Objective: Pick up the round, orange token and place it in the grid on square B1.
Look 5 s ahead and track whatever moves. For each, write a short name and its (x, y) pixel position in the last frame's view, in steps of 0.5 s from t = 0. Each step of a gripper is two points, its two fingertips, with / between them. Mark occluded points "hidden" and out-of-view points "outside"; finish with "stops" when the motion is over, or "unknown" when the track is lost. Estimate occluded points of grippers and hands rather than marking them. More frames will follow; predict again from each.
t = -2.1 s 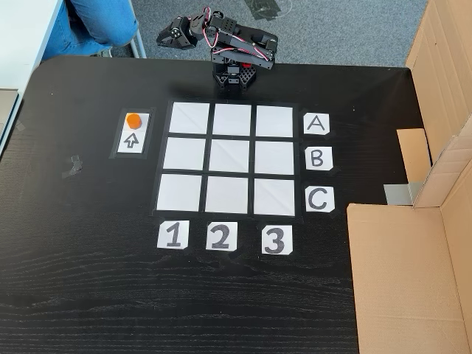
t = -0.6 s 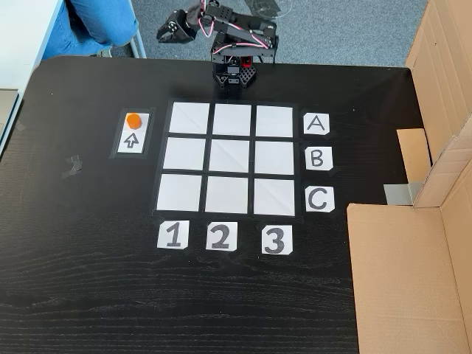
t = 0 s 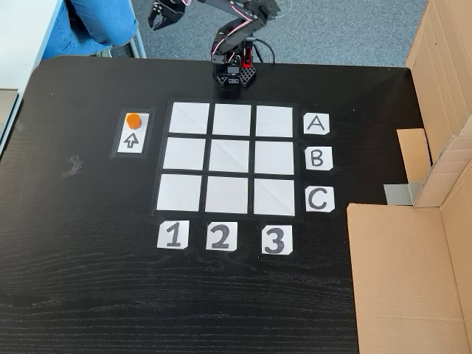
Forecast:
gripper: (153, 30)/(153, 30) (148, 46)/(144, 35) (152, 59)/(141, 41) (148, 68)/(135, 52) (147, 83)/(130, 65) (147, 98)/(130, 81) (151, 110)/(132, 94) (146, 115)/(130, 95) (150, 120)/(135, 100) (148, 124)/(140, 112) (147, 125)/(146, 124)

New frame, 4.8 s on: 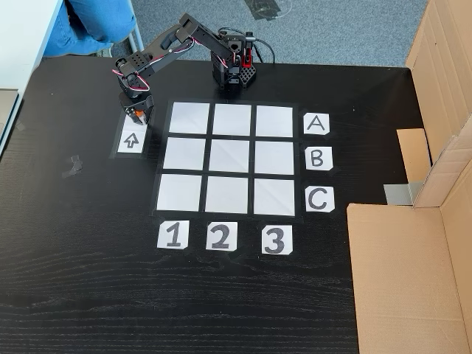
round orange token: (137, 114) (136, 111) (136, 110) (136, 110) (136, 110) (136, 110) (137, 110) (138, 111) (138, 112) (135, 110) (131, 106)
gripper: (147, 125)/(146, 124) (146, 123)/(136, 107) (145, 112)/(131, 88) (148, 105)/(135, 81) (148, 105)/(138, 85) (147, 107)/(143, 98) (145, 108)/(142, 101) (145, 109)/(142, 103) (146, 112)/(137, 99) (147, 113)/(139, 101) (144, 112)/(140, 106)

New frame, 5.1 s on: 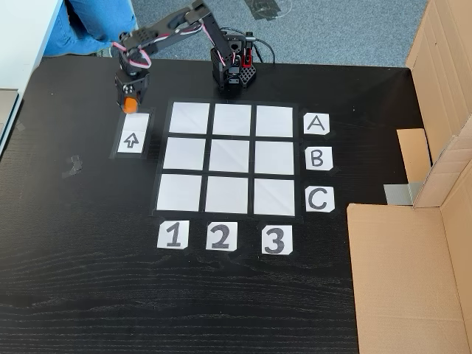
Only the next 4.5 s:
round orange token: (130, 105) (152, 119) (175, 132) (181, 142) (181, 146) stops
gripper: (141, 109)/(137, 104) (156, 114)/(149, 110) (187, 130)/(179, 127) (190, 141)/(183, 138) (191, 142)/(166, 133) (172, 109)/(139, 88) (157, 32)/(157, 30) (162, 43)/(162, 42) stops

